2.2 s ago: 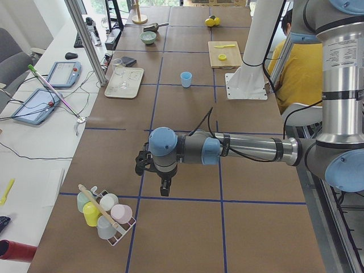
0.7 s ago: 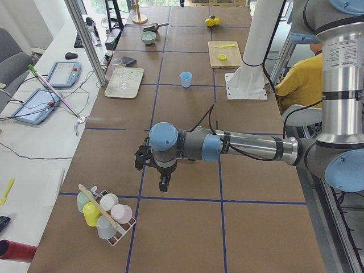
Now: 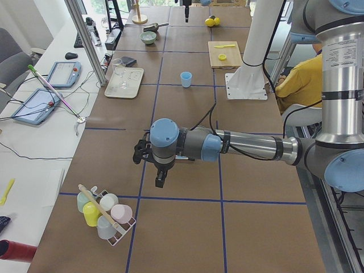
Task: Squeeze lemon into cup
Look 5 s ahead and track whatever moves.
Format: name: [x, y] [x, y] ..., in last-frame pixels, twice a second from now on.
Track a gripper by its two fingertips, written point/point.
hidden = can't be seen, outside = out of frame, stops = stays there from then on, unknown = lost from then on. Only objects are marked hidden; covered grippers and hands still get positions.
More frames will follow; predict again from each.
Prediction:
robot's left gripper: [162, 183]/[167, 164] [160, 178]/[167, 159] [156, 173]/[165, 155] [158, 173]/[167, 155] [162, 172]/[171, 154] [163, 172]/[171, 153] [163, 172]/[172, 154] stops
robot's right gripper: [187, 24]/[187, 21] [196, 37]/[196, 34] [211, 48]/[212, 44] [221, 54]/[221, 49] [223, 59]/[223, 53] [223, 60]/[223, 55] stops

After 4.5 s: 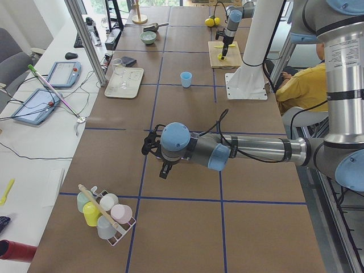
yellow lemon slice: [221, 56] [221, 55] [221, 55] [220, 53] [217, 53] [211, 53] [201, 58] [190, 65] [186, 69] stops
robot's left gripper: [165, 173]/[173, 154] [166, 172]/[174, 153] [168, 171]/[176, 153] [168, 171]/[176, 153] [168, 172]/[176, 153] [169, 172]/[176, 153] [169, 173]/[177, 154] [170, 173]/[177, 154] [171, 172]/[179, 153] stops
robot's right gripper: [222, 60]/[222, 57] [221, 59]/[222, 56] [221, 58]/[221, 55] [221, 57]/[221, 53] [218, 55]/[219, 52] [213, 56]/[214, 54] [199, 59]/[201, 57] [189, 66]/[192, 64] [186, 72]/[189, 70] stops

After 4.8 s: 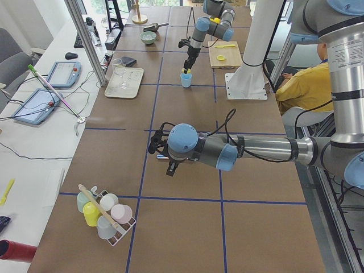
steel muddler with black tip: [176, 158] [176, 158] [176, 158] [176, 158] [176, 158] [176, 158] [176, 158] [177, 145] [179, 131] [181, 118] [181, 92]
robot's left gripper: [172, 169]/[179, 150] [172, 168]/[179, 150] [163, 160]/[170, 142] [159, 156]/[162, 140] [160, 161]/[162, 148] [163, 163]/[164, 152] [165, 163]/[166, 153] [166, 162]/[167, 155] [166, 155]/[166, 151] [171, 121]/[172, 117] [175, 78]/[177, 75]
robot's right gripper: [185, 74]/[189, 71] [185, 75]/[189, 71] [182, 65]/[187, 61] [179, 47]/[183, 42] [181, 41]/[184, 36] [181, 40]/[184, 36] [182, 40]/[184, 36] [182, 40]/[184, 36] [182, 40]/[184, 36] [182, 39]/[184, 35] [181, 37]/[184, 33]

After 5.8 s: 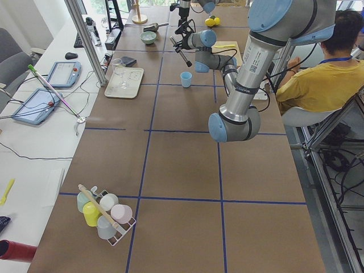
steel muddler with black tip: [181, 52] [181, 56] [180, 60] [181, 64] [182, 68] [183, 69] [184, 69] [183, 60] [178, 46] [169, 54] [164, 75]
robot's left gripper: [174, 47]/[177, 45] [172, 50]/[174, 47] [175, 56]/[177, 53] [176, 59]/[178, 56] [178, 63]/[180, 61] [179, 65]/[181, 62] [180, 65]/[182, 62] [180, 55]/[182, 53] [174, 38]/[176, 36] [164, 42]/[167, 41] [152, 69]/[155, 67]

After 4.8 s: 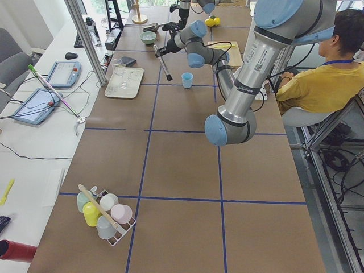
steel muddler with black tip: [163, 63] [166, 94] [169, 120] [171, 135] [172, 151] [175, 155] [178, 157] [179, 158] [179, 158] [179, 158] hidden
robot's left gripper: [156, 57]/[159, 56] [152, 92]/[156, 90] [158, 122]/[160, 119] [162, 145]/[164, 141] [163, 156]/[163, 152] [165, 161]/[165, 156] [170, 161]/[170, 157] [170, 160]/[171, 156] [170, 161]/[171, 154] [170, 157]/[174, 143] [168, 158]/[174, 144]

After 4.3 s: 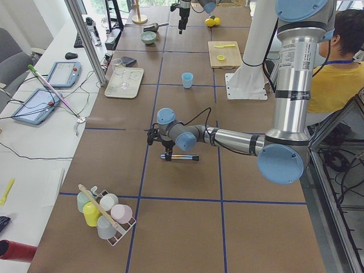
robot's left gripper: [170, 160]/[172, 148] [171, 155]/[176, 141] [166, 164]/[173, 149] [166, 184]/[174, 167] [166, 195]/[173, 175] [168, 208]/[173, 187] [174, 209]/[178, 188] [172, 207]/[177, 186] [170, 202]/[176, 181] [172, 202]/[177, 181] [173, 204]/[178, 184]
robot's right gripper: [181, 35]/[184, 31] [182, 34]/[185, 30] [183, 25]/[185, 21] [178, 14]/[178, 9] [178, 6]/[178, 1] [180, 6]/[179, 1] stops

